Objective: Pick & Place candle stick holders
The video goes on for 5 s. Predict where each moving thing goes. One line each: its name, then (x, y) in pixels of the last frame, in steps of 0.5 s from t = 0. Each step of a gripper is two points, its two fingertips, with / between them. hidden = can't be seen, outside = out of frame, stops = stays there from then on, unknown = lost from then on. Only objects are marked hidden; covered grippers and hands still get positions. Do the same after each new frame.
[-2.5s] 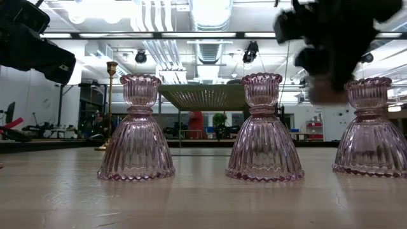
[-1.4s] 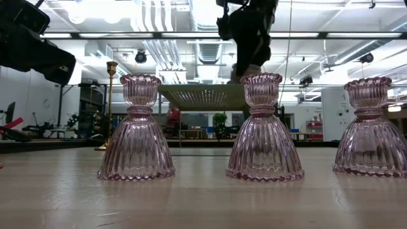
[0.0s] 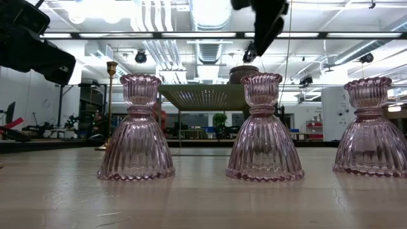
robot's left gripper: (72, 65)/(70, 65) (71, 66)/(70, 65) (71, 66)/(70, 65) (72, 66)/(70, 65) (72, 66)/(70, 65) (71, 66)/(70, 65) (71, 66)/(70, 65) (71, 66)/(70, 65) (71, 66)/(70, 65) (71, 67)/(69, 66) (87, 6)/(86, 4)
robot's right gripper: (259, 45)/(261, 54) (296, 29)/(296, 30) (311, 31)/(311, 31) (330, 46)/(330, 46) (329, 46)/(329, 47) (328, 62)/(328, 63) (329, 67)/(329, 67) stops

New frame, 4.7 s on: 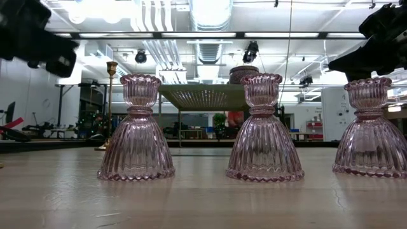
slim gold candlestick holder: (110, 106) (110, 106) (110, 106) (110, 106) (110, 106) (110, 106) (110, 106) (112, 104) (120, 91) (128, 79) (142, 68)
robot's left gripper: (80, 47)/(79, 46) (95, 16)/(95, 15) (101, 45)/(101, 45) (100, 50)/(102, 49) (102, 66)/(113, 66) (106, 79)/(118, 78) (113, 78)/(124, 78) (117, 80)/(122, 80) (123, 76)/(125, 75) (131, 67)/(132, 66) (143, 35)/(143, 34)

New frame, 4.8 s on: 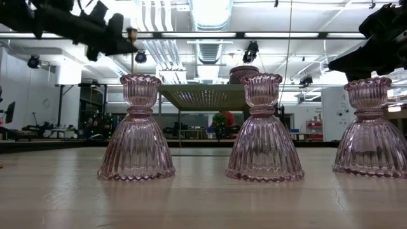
slim gold candlestick holder: (132, 71) (158, 63) (183, 56) (201, 55) (207, 63) (208, 64) stops
robot's left gripper: (137, 48)/(138, 47) (155, 27)/(156, 26) (189, 20)/(190, 19) (201, 39)/(202, 39) (206, 44)/(207, 44) (208, 48)/(209, 47) (209, 47)/(210, 47) (209, 47)/(210, 46) (210, 46)/(211, 46) (210, 47)/(211, 46) (209, 54)/(213, 52)

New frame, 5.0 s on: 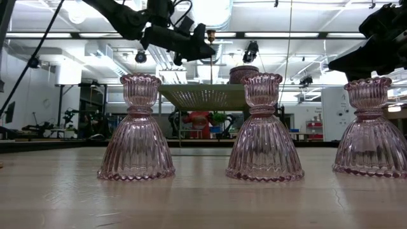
robot's left gripper: (209, 54)/(213, 52) (194, 45)/(196, 42) (159, 23)/(155, 17) (103, 10)/outside outside outside outside outside outside outside outside

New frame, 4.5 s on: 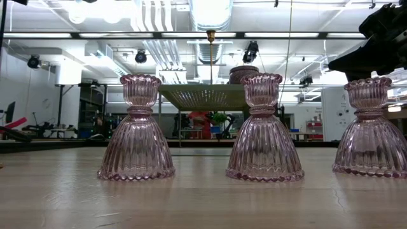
slim gold candlestick holder: hidden hidden hidden (84, 51) (157, 34) (187, 27) (207, 37) (213, 48) (214, 53) stops
ribbed pink glass candlestick holder: (137, 127) (137, 127) (137, 127) (156, 128) (201, 129) (211, 130) stops
robot's left gripper: outside outside outside outside outside outside (206, 5)/(207, 3) (214, 24)/(215, 22) (214, 27)/(215, 26) (214, 31)/(215, 30) (214, 32)/(215, 31)

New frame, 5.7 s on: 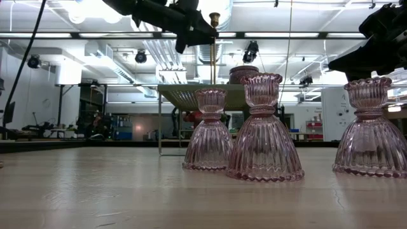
slim gold candlestick holder: (1, 165) (1, 165) (1, 165) (1, 165) (1, 165) (1, 165) (1, 165) (1, 165) (4, 130) (51, 62) (116, 38)
robot's left gripper: (213, 40)/(217, 34) (205, 34)/(207, 25) (181, 39)/(180, 29) (127, 25)/(110, 9) (58, 28)/outside (32, 13)/outside (3, 15)/outside (15, 29)/outside (15, 21)/outside outside outside

